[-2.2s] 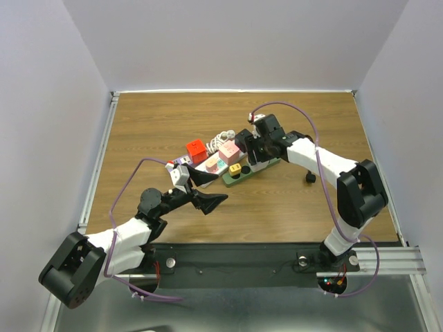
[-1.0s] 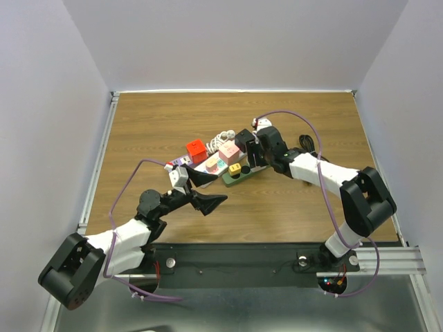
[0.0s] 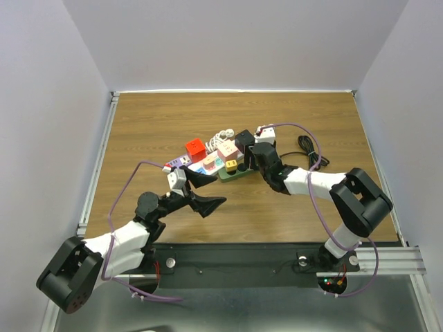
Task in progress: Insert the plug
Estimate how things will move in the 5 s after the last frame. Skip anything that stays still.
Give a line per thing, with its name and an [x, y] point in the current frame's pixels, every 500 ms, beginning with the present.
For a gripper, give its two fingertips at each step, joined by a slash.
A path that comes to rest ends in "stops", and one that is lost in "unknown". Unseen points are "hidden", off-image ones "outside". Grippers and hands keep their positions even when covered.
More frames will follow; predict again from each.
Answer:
white cube plug adapter: [254, 159] [253, 160] [252, 161] [252, 162] [251, 163] [249, 165] stops
small yellow plug: [231, 166] [230, 166] [229, 165] [228, 165] [227, 165] [225, 166] stops
bundled black power cord: [311, 152] [311, 153] [311, 155] [310, 156] [309, 157] [308, 158] [307, 161] [307, 160] [307, 160] [307, 160] hidden
robot's left gripper: [216, 177]/[225, 197] [216, 177]/[225, 197] [215, 177]/[224, 198] [215, 177]/[224, 198] [215, 177]/[224, 198] [215, 177]/[224, 198] [214, 176]/[224, 197] [213, 176]/[223, 194] [210, 174]/[223, 190] [175, 160]/[196, 165] [156, 160]/[178, 155]
robot's right gripper: [244, 161]/[259, 159] [244, 161]/[260, 161] [243, 161]/[259, 163] [241, 164]/[257, 167] [240, 164]/[257, 168] [238, 171]/[255, 174] [239, 170]/[256, 172] [240, 168]/[259, 167] [242, 159]/[265, 158] [274, 145]/[298, 149] [290, 147]/[312, 154]

